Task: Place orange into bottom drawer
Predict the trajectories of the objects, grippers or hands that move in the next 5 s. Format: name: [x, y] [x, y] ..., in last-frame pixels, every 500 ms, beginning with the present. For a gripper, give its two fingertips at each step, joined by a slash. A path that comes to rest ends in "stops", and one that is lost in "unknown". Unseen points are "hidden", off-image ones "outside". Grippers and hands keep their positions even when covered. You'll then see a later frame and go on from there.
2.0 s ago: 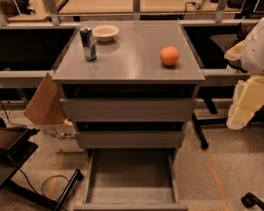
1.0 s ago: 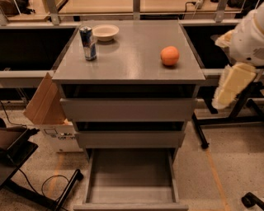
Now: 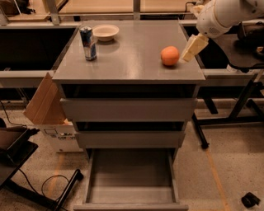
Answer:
orange: [170, 56] [170, 56] [170, 56] [169, 56] [172, 57] [171, 48] [167, 32] [176, 33] [184, 34] [166, 88] [154, 113]
robot gripper: [183, 61]/[191, 10] [170, 62]/[178, 19] [160, 67]/[167, 32] [162, 67]/[165, 47] [166, 68]/[167, 54] [167, 60]/[167, 45] [163, 47]/[163, 30] [166, 47]/[168, 32] [170, 47]/[173, 34] [154, 98]/[157, 87] [144, 122]/[147, 112]

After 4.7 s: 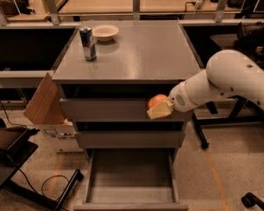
orange: [160, 105] [151, 116] [143, 127] [135, 142] [129, 159] [126, 174] [124, 183] [122, 188] [122, 188] [121, 189] [113, 192]
robot gripper: [149, 115]/[152, 104] [141, 125]/[144, 115] [133, 135]/[136, 126] [126, 148]/[128, 141] [120, 162]/[123, 157] [118, 177]/[120, 173] [116, 185]/[119, 182] [115, 189]/[118, 186] [115, 190]/[118, 186] [114, 190]/[117, 187] [110, 190]/[120, 185]

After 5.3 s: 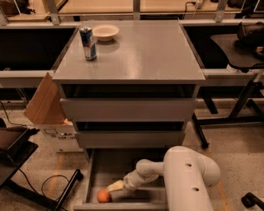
robot gripper: [107, 190]/[123, 184] [108, 190]/[124, 184] [108, 185]/[124, 179] [106, 179]/[124, 173] [105, 179]/[123, 173] [106, 178]/[124, 171] [109, 174]/[127, 167] [129, 170]/[147, 162] [144, 163]/[162, 157] [155, 159]/[173, 154] [166, 164]/[185, 158]

